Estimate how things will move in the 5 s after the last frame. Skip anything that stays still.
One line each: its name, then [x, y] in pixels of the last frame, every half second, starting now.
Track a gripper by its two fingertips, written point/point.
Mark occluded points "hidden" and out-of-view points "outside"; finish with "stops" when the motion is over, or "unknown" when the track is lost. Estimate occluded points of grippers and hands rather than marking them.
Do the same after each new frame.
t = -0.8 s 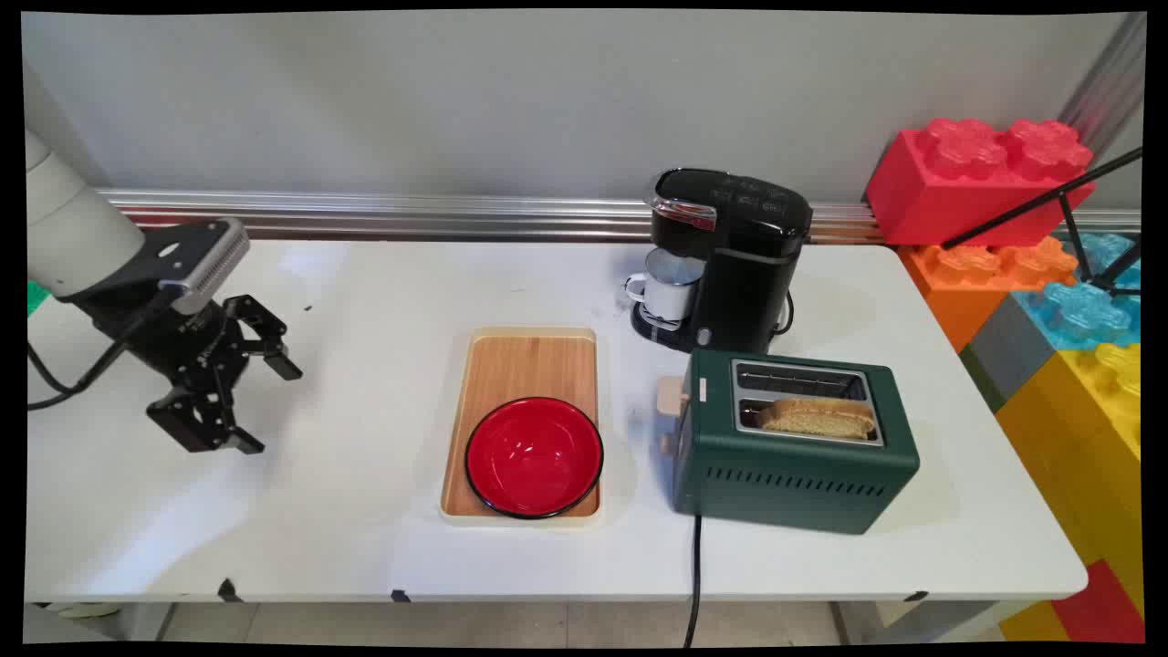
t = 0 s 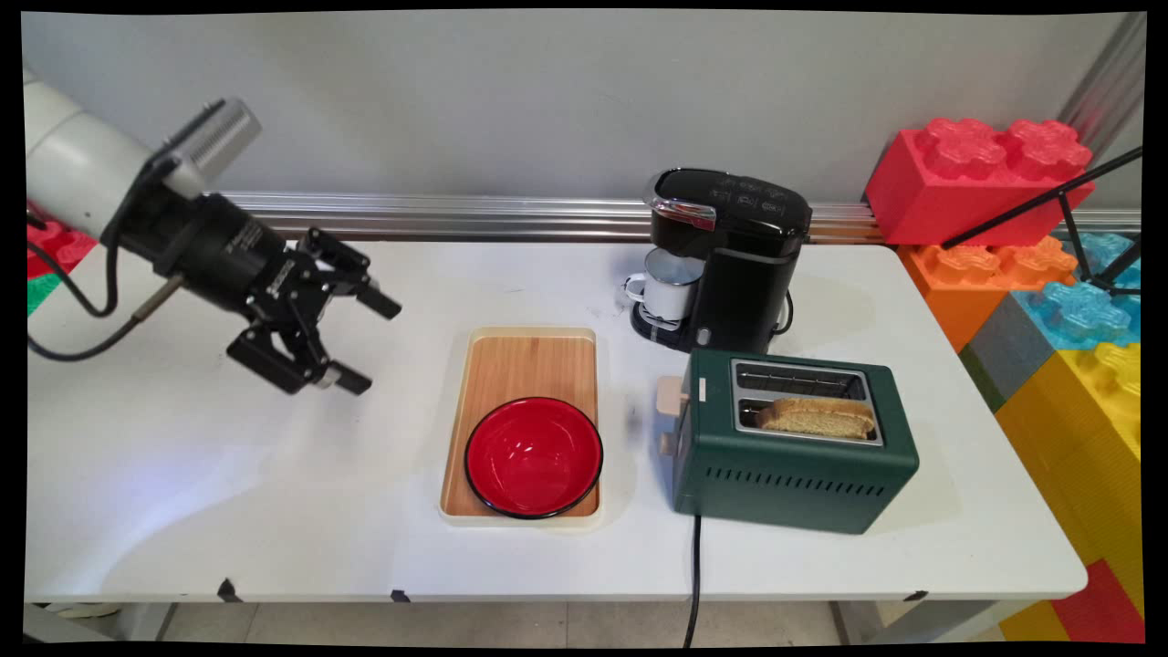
beige toaster lever: [670, 396] [670, 396] [670, 396] [670, 396] [670, 396] [670, 396] [670, 396] [669, 397] [668, 401] [666, 415] [664, 423]
black robot gripper: [396, 312]/[367, 385] [413, 292]/[390, 355] [437, 297]/[423, 332] [475, 310]/[469, 319] [557, 328]/[552, 337] [624, 352]/[620, 361] [660, 367]/[656, 376] [675, 381]/[671, 388] [684, 389]/[679, 396] [679, 400]/[675, 409] [675, 409]/[670, 416]

